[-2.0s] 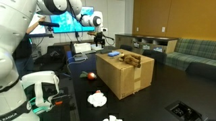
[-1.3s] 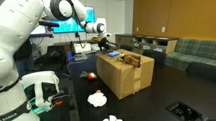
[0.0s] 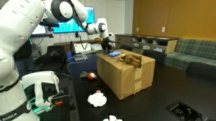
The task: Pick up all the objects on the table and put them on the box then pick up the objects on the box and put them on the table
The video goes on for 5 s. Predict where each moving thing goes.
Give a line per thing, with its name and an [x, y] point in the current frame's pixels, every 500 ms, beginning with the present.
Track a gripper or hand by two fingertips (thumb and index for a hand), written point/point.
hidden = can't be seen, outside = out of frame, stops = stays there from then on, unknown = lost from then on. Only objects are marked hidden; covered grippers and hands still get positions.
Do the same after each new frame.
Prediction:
dark grey eraser block: [108, 51] [104, 52] [100, 52] [93, 58] [85, 74] [85, 79] [88, 82] stops
human hand: outside outside outside outside [19, 35]/[21, 36] outside outside [27, 31]/[29, 32] [30, 36]/[33, 37] [32, 38]/[35, 39] [32, 38]/[35, 39]
gripper: [109, 53]/[106, 53] [107, 50]/[103, 50] [102, 48]/[99, 47] [95, 61]/[91, 59] [84, 78]/[81, 74] [85, 83]/[82, 79] [88, 82]/[85, 79] [91, 80]/[86, 75] [90, 73]/[85, 70] [91, 74]/[86, 70] [92, 76]/[87, 72]

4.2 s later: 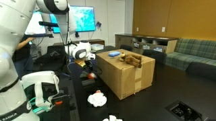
red plush radish with green leaves: [89, 76] [89, 76] [89, 76] [90, 76] [90, 75] [89, 69] [91, 55] [94, 45] [99, 45] [104, 48] [108, 51]
human hand: [32, 38]/[34, 38] [32, 38]/[35, 39] [32, 38]/[35, 39] [32, 38]/[34, 39] outside outside [22, 7]/[25, 8] [25, 8]/[28, 9] [31, 12]/[34, 13] [36, 16]/[39, 17] [35, 16]/[38, 16]
gripper: [90, 73]/[85, 69] [91, 74]/[86, 71] [93, 77]/[88, 73] [95, 78]/[92, 76] [92, 77]/[91, 76] [92, 69]/[91, 68] [93, 56]/[92, 55] [97, 45]/[96, 45] [102, 42]/[101, 41] [107, 49]/[106, 48] [112, 52]/[111, 51]

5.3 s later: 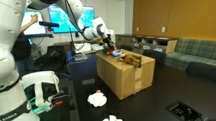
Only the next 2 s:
gripper: [113, 51]/[113, 51] [114, 52]/[112, 50] [114, 47]/[110, 45] [111, 42]/[107, 41] [106, 43]/[100, 43]

